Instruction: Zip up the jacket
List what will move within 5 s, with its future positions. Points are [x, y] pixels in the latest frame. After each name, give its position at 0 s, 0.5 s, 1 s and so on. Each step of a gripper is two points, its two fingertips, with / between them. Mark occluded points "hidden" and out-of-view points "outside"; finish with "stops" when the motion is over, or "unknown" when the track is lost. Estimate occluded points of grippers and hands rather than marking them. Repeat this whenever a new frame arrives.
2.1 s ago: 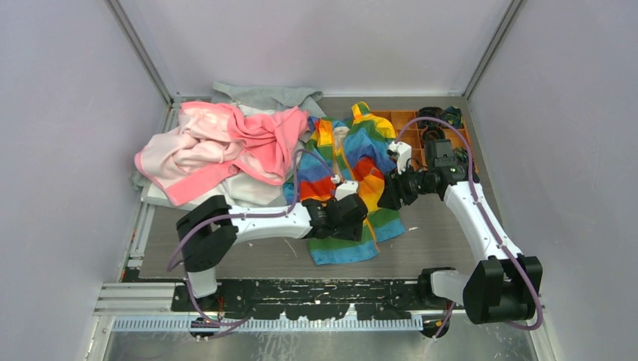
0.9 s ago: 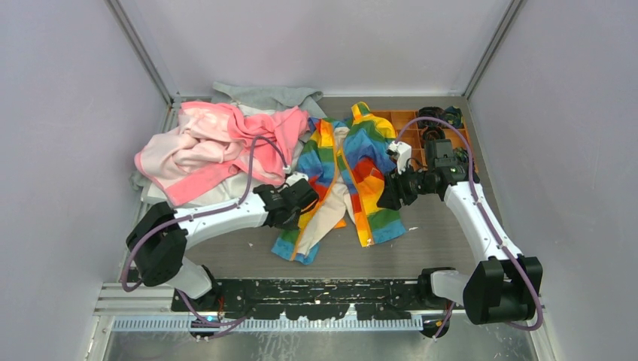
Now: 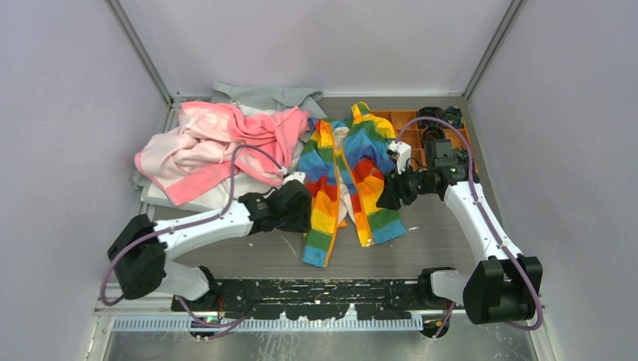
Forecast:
robot's left gripper: [296, 225]/[310, 226] [329, 215]/[342, 216] [359, 215]/[370, 214] [347, 215]/[364, 213] [353, 216]/[365, 215] [356, 216]/[367, 215] [365, 214]/[369, 214] [365, 216]/[369, 216] [364, 213]/[365, 213] [367, 205]/[368, 205] [367, 203]/[368, 203]
robot's right gripper: [377, 204]/[386, 197] [378, 204]/[386, 196] [386, 194]/[396, 189] [385, 194]/[396, 189] [385, 194]/[396, 189] [385, 194]/[395, 189] [384, 195]/[395, 189] [384, 195]/[395, 189] [383, 195]/[393, 189] [374, 205]/[383, 198] [372, 209]/[380, 200]

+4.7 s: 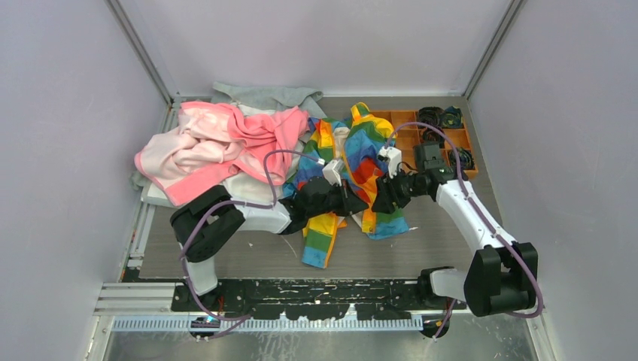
robot's left gripper: [366, 204]/[367, 204] [369, 203]/[369, 203] [359, 207]/[364, 207] [353, 211]/[360, 212] [306, 189]/[331, 189] [308, 205]/[328, 205] [316, 211]/[333, 211] [334, 221]/[352, 222] [353, 223]/[367, 224] [364, 224]/[372, 224] [371, 224]/[371, 224]
robot's right gripper: [372, 209]/[381, 201] [373, 206]/[377, 202] [373, 206]/[373, 206] [372, 208]/[374, 205] [367, 217]/[371, 211] [365, 221]/[371, 213] [367, 218]/[367, 218] [367, 213]/[367, 213] stops

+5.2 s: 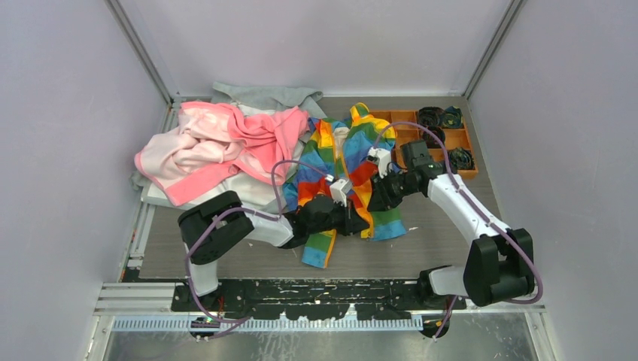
robot's left gripper: [368, 225]/[369, 225] [368, 219]/[369, 220] [370, 215]/[371, 215] [371, 215]/[371, 215] [363, 211]/[367, 213] [362, 227]/[369, 232] [365, 229]/[373, 235] [371, 229]/[376, 232] [373, 230]/[376, 231] [367, 236]/[373, 237] [370, 236]/[375, 237]

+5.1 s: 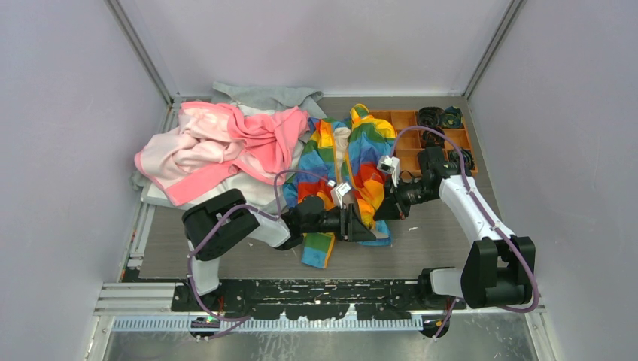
robot's left gripper: [370, 236]/[375, 237] [373, 234]/[377, 235] [373, 233]/[376, 233] [374, 230]/[375, 230] [372, 231]/[372, 231] [373, 232]/[374, 232] [357, 245]/[360, 245] [349, 225]/[358, 227] [341, 215]/[354, 216] [353, 212]/[362, 211] [356, 214]/[360, 213]
robot's right gripper: [373, 217]/[374, 217] [373, 217]/[374, 217] [373, 217]/[374, 217] [373, 217]/[374, 217] [374, 215]/[374, 215] [374, 217]/[374, 217] [373, 218]/[373, 217] [374, 224]/[374, 223] [375, 235]/[375, 235] stops

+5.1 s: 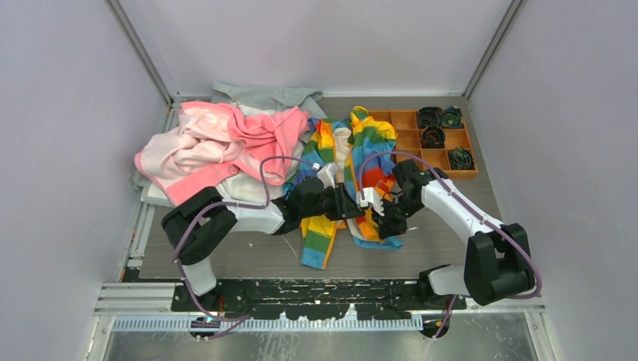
robot's left gripper: [358, 212]/[363, 212] [358, 215]/[365, 214] [359, 216]/[366, 215] [357, 216]/[366, 213] [359, 215]/[369, 212] [366, 216]/[370, 215] [378, 207]/[378, 207] [382, 199]/[383, 198] [382, 197]/[383, 197] [377, 197]/[381, 196] [369, 184]/[376, 183]
robot's right gripper: [379, 237]/[379, 236] [379, 234]/[379, 234] [379, 233]/[379, 233] [379, 233]/[379, 233] [379, 234]/[379, 233] [379, 234]/[379, 233] [390, 227]/[391, 226] [398, 226]/[399, 222] [400, 225]/[401, 223] [404, 221]/[404, 220] [407, 221]/[408, 219]

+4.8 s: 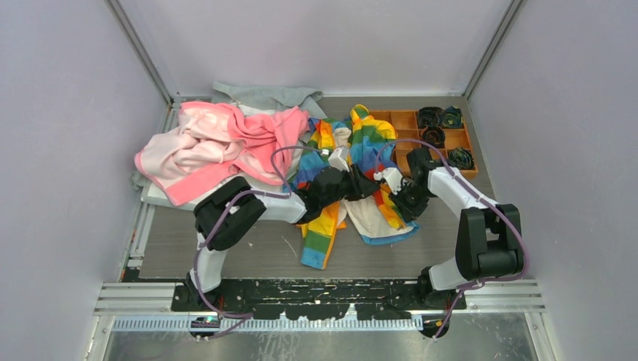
robot's left gripper: [372, 187]/[378, 185] [356, 187]/[364, 186] [330, 176]/[339, 177] [302, 179]/[318, 181] [297, 188]/[313, 189] [296, 194]/[311, 195] [301, 200]/[316, 202] [304, 203]/[321, 205] [308, 208]/[324, 210] [309, 206]/[325, 209] [315, 212]/[330, 215]
robot's right gripper: [406, 221]/[407, 220] [406, 221]/[408, 219] [402, 224]/[405, 220] [399, 225]/[403, 220] [397, 224]/[399, 222] [403, 215]/[404, 213] [399, 220]/[405, 214] [396, 222]/[405, 213] stops

